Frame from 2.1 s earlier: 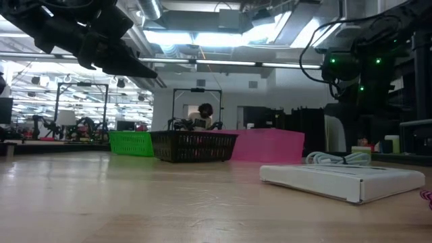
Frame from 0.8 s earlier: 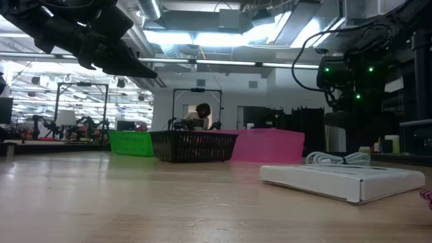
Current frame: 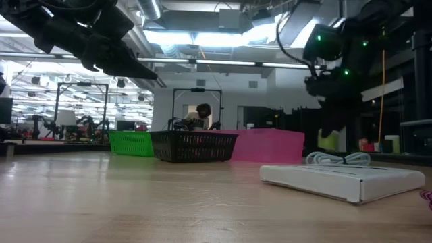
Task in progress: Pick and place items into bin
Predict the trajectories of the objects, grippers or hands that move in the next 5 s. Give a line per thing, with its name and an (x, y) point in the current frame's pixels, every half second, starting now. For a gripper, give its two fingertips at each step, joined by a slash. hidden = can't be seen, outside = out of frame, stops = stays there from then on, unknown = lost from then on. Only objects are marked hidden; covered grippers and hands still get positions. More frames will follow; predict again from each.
yellow-green block: (328, 140) (306, 106) (284, 72) (271, 61) (261, 58) (239, 73) (209, 99) (203, 118) (203, 128) (204, 130) hidden
robot's left gripper: (156, 77)/(156, 77) (156, 77)/(156, 77) (156, 78)/(156, 78) (155, 80)/(155, 80) (156, 78)/(156, 78) (156, 76)/(156, 76) (149, 83)/(149, 83) (137, 80)/(137, 80) stops
robot's right gripper: (324, 137)/(328, 137) (302, 112)/(304, 115) (284, 65)/(284, 71) (272, 56)/(271, 61) (268, 51)/(267, 57) (231, 72)/(233, 76) (204, 97)/(207, 99) (199, 119)/(204, 120) (203, 126)/(207, 127) (202, 126)/(208, 127) (201, 121)/(207, 122)

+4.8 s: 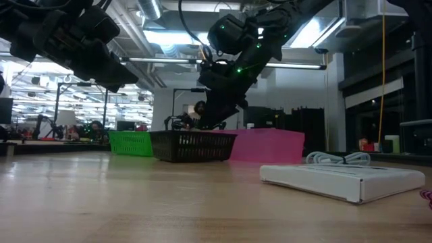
bundled white cable: (338, 160) (338, 160) (338, 160) (338, 160) (338, 160) (338, 160) (338, 160) (338, 157) (325, 136) (302, 88) (286, 69)
robot's left gripper: (137, 80)/(136, 80) (134, 86)/(134, 85) (133, 87)/(133, 87) (135, 85)/(135, 84) (146, 76)/(146, 76) (154, 64)/(153, 64) (154, 64)/(153, 64) (154, 64)/(154, 64) (155, 59)/(155, 59) (153, 65)/(153, 65) (153, 66)/(153, 66)
robot's right gripper: (202, 126)/(208, 127) (210, 98)/(213, 100) (259, 97)/(259, 98) (302, 112)/(302, 114) (351, 133)/(347, 135) (355, 142)/(349, 140) (365, 163)/(357, 159) (367, 178)/(362, 175) (346, 151)/(346, 151) (307, 101)/(307, 101) (272, 83)/(272, 83)

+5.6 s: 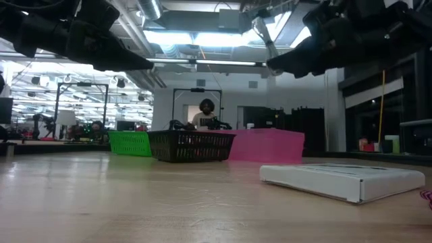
bundled white cable: (267, 46) (264, 48) (256, 49) (231, 50) (207, 51) (184, 51) (177, 51) (172, 53) (160, 56) (147, 61) (142, 73)
robot's left gripper: (153, 66)/(153, 66) (155, 62)/(154, 62) (156, 58)/(156, 58) (159, 52)/(157, 47) (172, 55)/(170, 47) (180, 55)/(177, 46) (187, 54)/(185, 48) (187, 53)/(186, 51) (179, 54)/(178, 52) (157, 61)/(156, 59) (150, 74)/(151, 73)
robot's right gripper: (267, 65)/(267, 65) (267, 67)/(267, 67) (258, 68)/(258, 68) (238, 60)/(238, 60) (202, 66)/(202, 66) (181, 72)/(181, 72) (177, 73)/(177, 73) (177, 75)/(177, 75) (179, 75)/(179, 78) (207, 59)/(205, 63) (225, 65)/(225, 65)

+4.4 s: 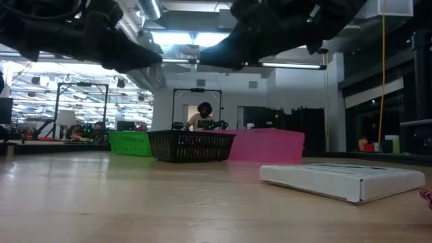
bundled white cable: (150, 59) (142, 70) (143, 82) (145, 93) (144, 108) (141, 121) (142, 124) hidden hidden hidden hidden
robot's left gripper: (161, 61)/(161, 59) (150, 72)/(150, 71) (151, 85)/(152, 84) (150, 90)/(151, 91) (150, 113)/(150, 114) (145, 127)/(145, 129) (145, 126)/(145, 129) (149, 120)/(149, 123) (157, 83)/(157, 84) (132, 87)/(131, 87) (80, 82)/(80, 82)
robot's right gripper: (201, 58)/(200, 62) (223, 65)/(223, 65) (226, 65)/(226, 65) (226, 65)/(226, 65) (226, 66)/(226, 66) stops

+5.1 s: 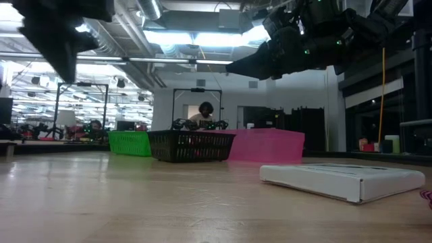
pale pink pill organizer: hidden hidden hidden hidden hidden (3, 153) (9, 154) (14, 155) (16, 155) (18, 154) (20, 154)
robot's left gripper: (69, 83)/(69, 83) (10, 93)/(4, 92) (23, 93)/outside outside outside outside (15, 147)/outside (18, 151)/outside (18, 155)/outside (18, 156)/outside (21, 153)/outside
robot's right gripper: (226, 69)/(226, 69) (228, 78)/(228, 78) (230, 85)/(230, 85) (231, 80)/(231, 80) (236, 38)/(236, 38) (243, 20)/(243, 20) stops

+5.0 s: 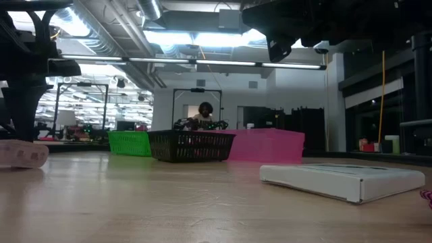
pale pink pill organizer: (20, 154) (27, 157) (28, 157) (37, 157) (27, 157) (27, 157) (27, 157) (27, 157) (28, 157) (28, 157) (27, 153)
robot's left gripper: (21, 153)/outside (26, 150)/outside (36, 138)/outside (46, 135)/(14, 144) (46, 140)/(9, 147) (48, 140)/(13, 147) (48, 140)/(13, 147) (51, 140)/(11, 148) (53, 144)/(17, 151) (47, 158)/(8, 167) (45, 158)/(12, 165)
robot's right gripper: (243, 19)/(243, 19) (243, 19)/(243, 19) (243, 19)/(243, 19) (244, 18)/(244, 18) (244, 20)/(244, 20) (244, 21)/(244, 21) (244, 21)/(244, 21) (244, 21)/(244, 21) (247, 17)/(247, 17) (254, 10)/(253, 10) (254, 10)/(253, 10)

